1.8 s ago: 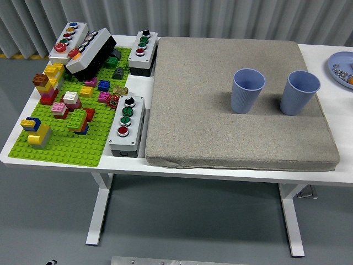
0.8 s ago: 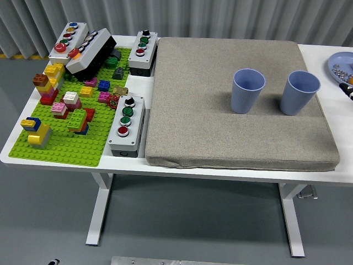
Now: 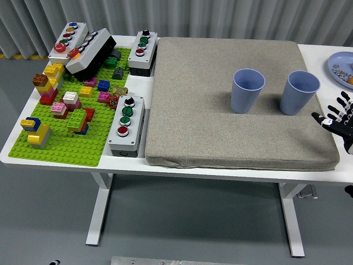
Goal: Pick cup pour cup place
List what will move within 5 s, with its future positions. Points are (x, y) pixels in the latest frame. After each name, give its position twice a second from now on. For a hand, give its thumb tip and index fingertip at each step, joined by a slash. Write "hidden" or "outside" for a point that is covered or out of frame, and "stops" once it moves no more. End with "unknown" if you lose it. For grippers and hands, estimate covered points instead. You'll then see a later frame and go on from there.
right robot hand: (313, 114)/(343, 93) (303, 114)/(329, 95) (300, 107)/(324, 89) (298, 102)/(321, 85) (296, 101)/(319, 84) (294, 100)/(315, 84) (291, 98)/(312, 84) (290, 95)/(311, 82) (289, 94)/(309, 81) (286, 93)/(306, 81) (285, 91)/(305, 81)
left robot hand: (67, 264)/(58, 262) (67, 264)/(58, 261) (68, 264)/(59, 259) (68, 264)/(59, 259) (69, 264)/(61, 258) (69, 264)/(62, 258) (70, 264)/(63, 257) (70, 264)/(64, 255) stops

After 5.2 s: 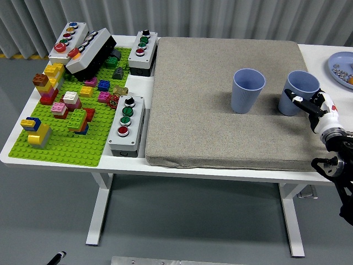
blue ribbed plastic cup: (298, 92) (299, 88) (292, 73) (284, 64) (282, 62) (279, 62) (279, 60) stops
right robot hand: (286, 91)/(306, 81) (286, 89)/(306, 76) (277, 82)/(300, 62) (271, 79)/(292, 51) (271, 80)/(286, 47) (271, 80)/(280, 45) (271, 78)/(276, 43) (273, 77)/(276, 42) (274, 77)/(276, 42) (274, 77)/(275, 42) (273, 76)/(273, 41)

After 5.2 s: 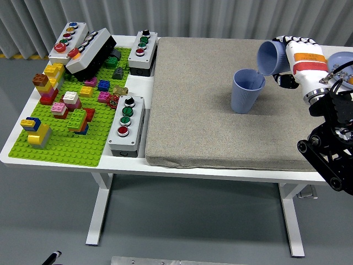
blue ribbed plastic cup: (277, 58) (272, 57) (270, 58) (270, 58) (271, 58) (277, 51) (288, 46) (301, 58) (303, 79) (296, 90) (292, 93)
right robot hand: (273, 76)/(272, 41) (270, 76)/(266, 40) (269, 76)/(265, 41) (269, 76)/(264, 41) (270, 76)/(265, 41) (270, 69)/(276, 34) (273, 60)/(294, 31) (285, 64)/(309, 50) (289, 81)/(311, 70) (282, 92)/(303, 78) (277, 96)/(299, 81)

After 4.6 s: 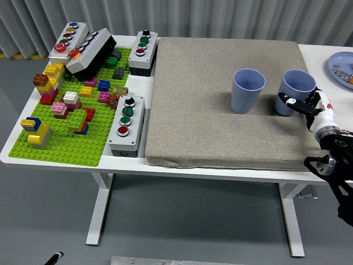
blue ribbed plastic cup: (295, 92) (291, 93) (290, 94) stops
right robot hand: (280, 95)/(301, 80) (277, 96)/(298, 81) (275, 99)/(297, 83) (271, 101)/(294, 85) (273, 101)/(298, 85) (281, 105)/(304, 87) (293, 109)/(314, 86) (326, 63)/(339, 44) outside outside outside
left robot hand: (66, 264)/(62, 254) (66, 264)/(62, 255) (66, 264)/(62, 255) (66, 264)/(61, 256) (66, 264)/(61, 256) (66, 264)/(60, 257) (65, 264)/(58, 258) (61, 264)/(55, 258) (61, 264)/(56, 255) stops

